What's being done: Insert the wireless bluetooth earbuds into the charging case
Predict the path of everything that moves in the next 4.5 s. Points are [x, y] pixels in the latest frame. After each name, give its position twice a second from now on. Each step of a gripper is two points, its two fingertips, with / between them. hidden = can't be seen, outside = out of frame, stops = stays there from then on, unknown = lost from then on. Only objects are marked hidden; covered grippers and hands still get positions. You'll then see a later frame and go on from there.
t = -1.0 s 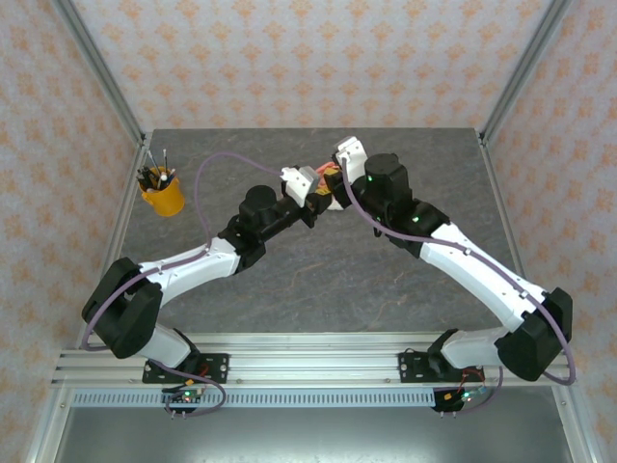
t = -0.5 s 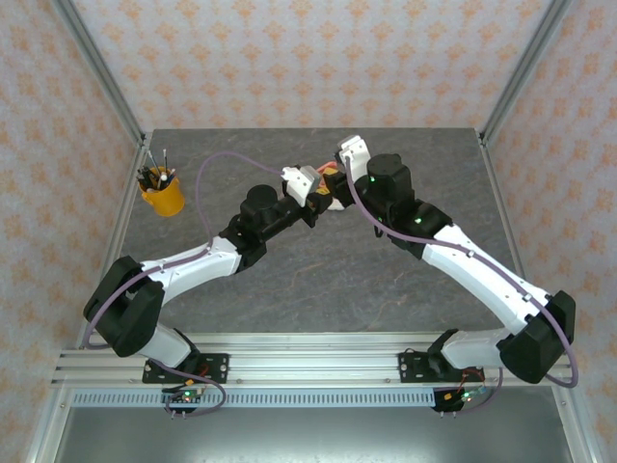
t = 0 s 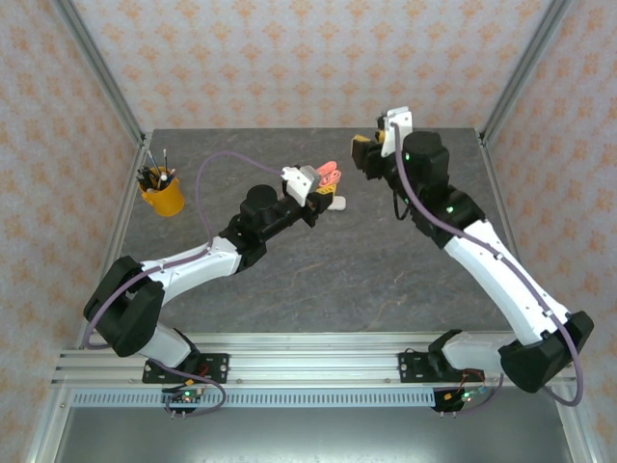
pink earbud charging case: [328, 175] [331, 185] [332, 195] [332, 206] [333, 216] [331, 232] stops
robot's left gripper: [329, 181]/[334, 185] [331, 190]/[335, 195] [329, 196]/[334, 201] [319, 192]/[324, 196] [330, 215]/[335, 216] [329, 238]/[334, 238] [302, 231]/[329, 228] [235, 192]/[270, 197] [186, 217]/[221, 217] [189, 219]/[222, 218]
robot's right gripper: [357, 139]/[375, 135] [334, 142]/[347, 141] [329, 174]/[336, 173] [367, 188]/[375, 189] [383, 214]/[390, 217] [388, 213]/[398, 218] [386, 208]/[413, 219] [419, 191]/[456, 205] [433, 218]/[467, 229] [425, 215]/[457, 225]

